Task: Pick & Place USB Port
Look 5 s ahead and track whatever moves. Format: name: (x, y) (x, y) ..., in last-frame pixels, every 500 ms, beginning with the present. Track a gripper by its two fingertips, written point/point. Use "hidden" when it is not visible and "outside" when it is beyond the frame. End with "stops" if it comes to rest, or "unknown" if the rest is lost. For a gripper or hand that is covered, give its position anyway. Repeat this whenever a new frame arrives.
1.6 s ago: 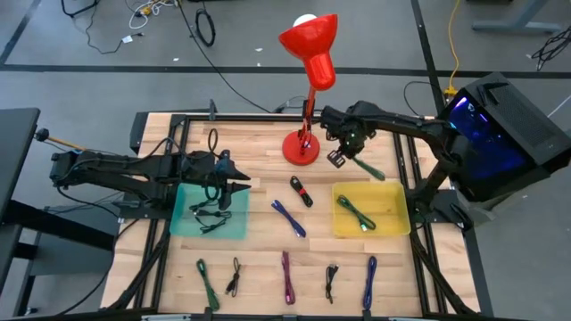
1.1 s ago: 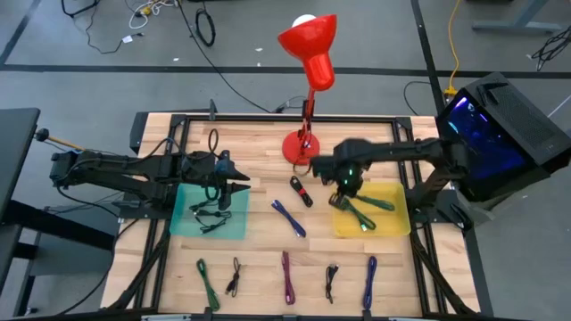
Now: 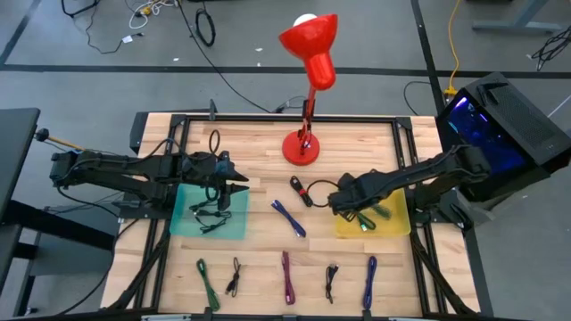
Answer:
black cable with red strap: (302, 191) (302, 191) (302, 191) (302, 191) (302, 191) hidden hidden hidden (279, 174) (265, 172) (258, 176)
robot's left gripper: (249, 181)/(249, 187) (249, 178)/(249, 185) (249, 178)/(250, 185) (249, 178)/(250, 184) (249, 178)/(250, 184) (249, 178)/(250, 185) (249, 178)/(250, 185) (249, 178)/(250, 185) (254, 173)/(255, 180) (259, 166)/(258, 173) (257, 175)/(255, 183)
robot's right gripper: (356, 196)/(358, 193) (332, 198)/(338, 189) (307, 185)/(312, 177) (302, 188)/(308, 180) (299, 192)/(307, 181) (299, 196)/(307, 185) (298, 198)/(305, 187) (299, 195)/(300, 193) (274, 166)/(275, 165) (255, 170)/(255, 168) (256, 183)/(256, 181)

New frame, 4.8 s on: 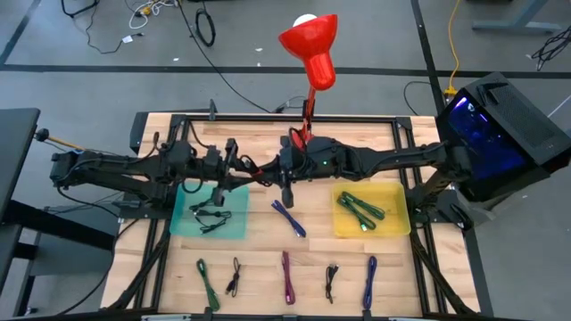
black cable with red strap: (256, 171) (260, 182) (261, 185) (252, 184) (228, 189) (202, 203) (200, 206) (203, 206) stops
robot's left gripper: (257, 171)/(255, 179) (256, 176)/(254, 184) (256, 178)/(254, 182) (259, 173)/(259, 176) (239, 179)/(239, 181) (206, 194)/(207, 196) (203, 198)/(204, 201) (210, 194)/(212, 201) (219, 187)/(221, 194) stops
robot's right gripper: (254, 176)/(254, 174) (259, 188)/(259, 186) (259, 187)/(259, 185) (261, 179)/(262, 169) (276, 167)/(280, 158) (277, 162)/(279, 156) (276, 165)/(279, 158) (276, 186)/(279, 180) (285, 212)/(287, 206) (284, 220)/(286, 215) (288, 222)/(291, 214)

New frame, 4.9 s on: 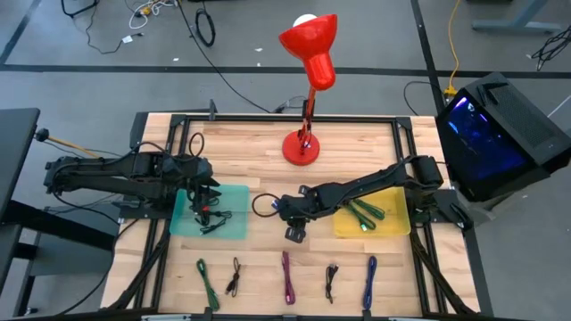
blue bundled cable: (289, 218) (289, 218) (289, 218) (287, 213) hidden hidden hidden (371, 212) stops
robot's right gripper: (289, 222)/(292, 214) (288, 222)/(291, 214) (286, 223)/(290, 215) (289, 217)/(289, 217) (311, 196)/(312, 196) (363, 196)/(364, 195) (373, 204)/(374, 204) (371, 209)/(375, 207) (352, 218)/(357, 213) (353, 272)/(355, 269) (373, 283)/(374, 283)

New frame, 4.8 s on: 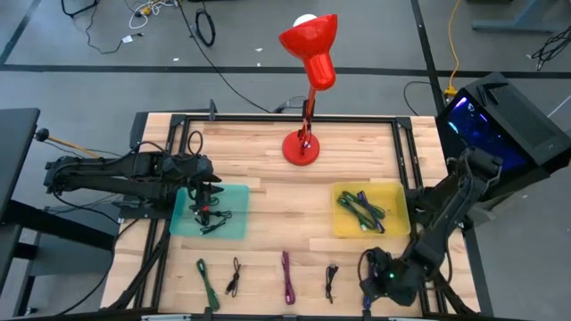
blue bundled cable: (369, 283) (369, 283) (369, 283) (370, 282) (371, 282) hidden (377, 250) (375, 214) hidden (367, 209) hidden
robot's right gripper: (366, 290)/(367, 290) (373, 280)/(374, 280) (375, 277)/(376, 276) (370, 279)/(380, 276) (367, 276)/(378, 273) (374, 274)/(374, 274) (377, 247)/(377, 247) (383, 206)/(383, 206) (377, 199)/(377, 199) (366, 205)/(372, 200) (348, 207)/(356, 199)

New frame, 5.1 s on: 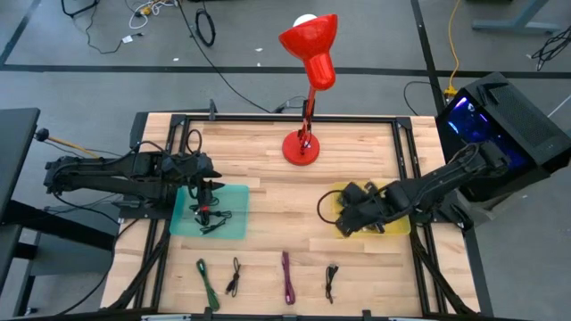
short black USB cable: (331, 282) (331, 282) (331, 282) (328, 278) (315, 268) (284, 239) (260, 198) (247, 173) (244, 169) (244, 169) (236, 173)
robot's left gripper: (222, 177)/(225, 185) (222, 179)/(225, 187) (222, 179)/(225, 187) (222, 179)/(225, 187) (223, 179)/(225, 187) (235, 180)/(235, 188) (239, 175)/(238, 184) (240, 169)/(239, 179) (253, 170)/(251, 180) (255, 175)/(254, 175) (247, 177)/(247, 177)
robot's right gripper: (339, 213)/(346, 204) (322, 262)/(325, 255) (330, 283)/(336, 277) (326, 278)/(330, 274) (313, 270)/(313, 270) (285, 240)/(285, 240) (258, 194)/(258, 194) (250, 171)/(250, 171) (248, 167)/(248, 167) (249, 168)/(249, 168) (252, 172)/(253, 168)

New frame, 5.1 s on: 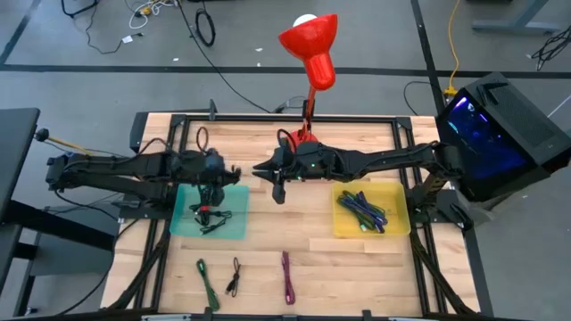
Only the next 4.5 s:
short black USB cable: (234, 174) (220, 190) (207, 205) stops
short black USB cable: (234, 277) (234, 277) (234, 277) (234, 277) (234, 277) (234, 277) (234, 277) (237, 273) (251, 252) (262, 235)
robot's left gripper: (241, 178)/(241, 178) (208, 196)/(208, 196) (202, 205)/(202, 205) (203, 202)/(206, 208) (211, 212)/(212, 220) (205, 241)/(206, 249) (204, 271)/(202, 282) (211, 278)/(205, 288) (210, 275)/(205, 283) (209, 287)/(209, 288)

